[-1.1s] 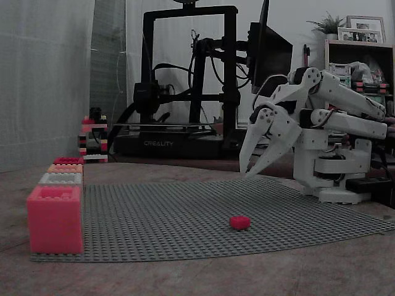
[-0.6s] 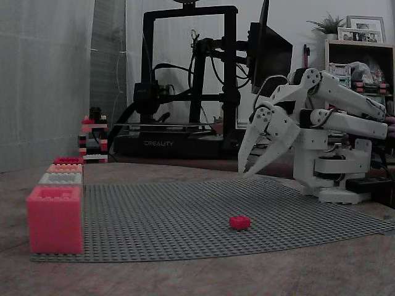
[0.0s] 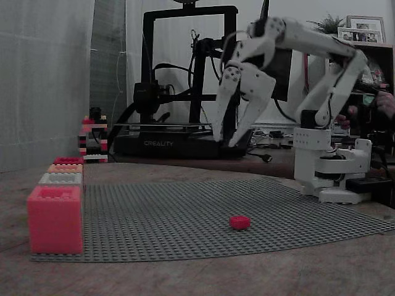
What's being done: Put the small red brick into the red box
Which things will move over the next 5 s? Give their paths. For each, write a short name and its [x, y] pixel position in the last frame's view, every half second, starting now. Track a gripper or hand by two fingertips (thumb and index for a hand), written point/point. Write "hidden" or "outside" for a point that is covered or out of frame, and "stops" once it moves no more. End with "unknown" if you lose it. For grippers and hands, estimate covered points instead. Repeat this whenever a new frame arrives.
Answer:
small red brick: [239, 223] [239, 223] [239, 223] [239, 223] [239, 223] [239, 223] [250, 221] [252, 221] [255, 222] [247, 218] [205, 193]
hand on the right: [379, 92]/[376, 100] [373, 89]/[371, 96] [371, 89]/[370, 95] [370, 89]/[369, 96] stops
gripper: [228, 147]/[219, 144] [257, 166]/[235, 174] [258, 179]/[239, 184] [241, 197]/[223, 198] [245, 212]/[228, 214] [251, 217]/[237, 220] [254, 221]/[241, 224] [258, 223]/[244, 227] [259, 223]/[251, 225] [254, 218]/[247, 220] [217, 202]/[208, 201]

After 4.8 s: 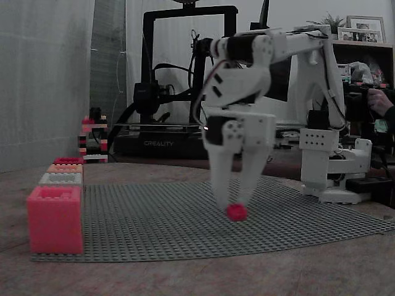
small red brick: [236, 212] [159, 166] [103, 130] [86, 126] [78, 143] [73, 152] hidden hidden hidden hidden hidden
hand on the left: outside outside [326, 98]/[322, 105] [319, 99]/[317, 106] outside outside [321, 96]/[318, 104] [342, 112]/[339, 123] outside outside outside
hand on the right: [369, 90]/[368, 96] [365, 90]/[363, 97] [360, 91]/[356, 97] [355, 92]/[351, 98] [353, 93]/[349, 98] [354, 92]/[350, 98] [361, 89]/[358, 95] [377, 99]/[372, 103] outside outside outside
gripper: [240, 211]/[231, 212] [152, 170]/[143, 166] [103, 119]/[98, 114] [91, 138]/[87, 133] [81, 153]/[77, 148] [78, 156]/[70, 145] [84, 138]/[83, 138] [177, 160]/[177, 160] [233, 180]/[233, 180] [243, 176]/[243, 176] [244, 175]/[244, 175]

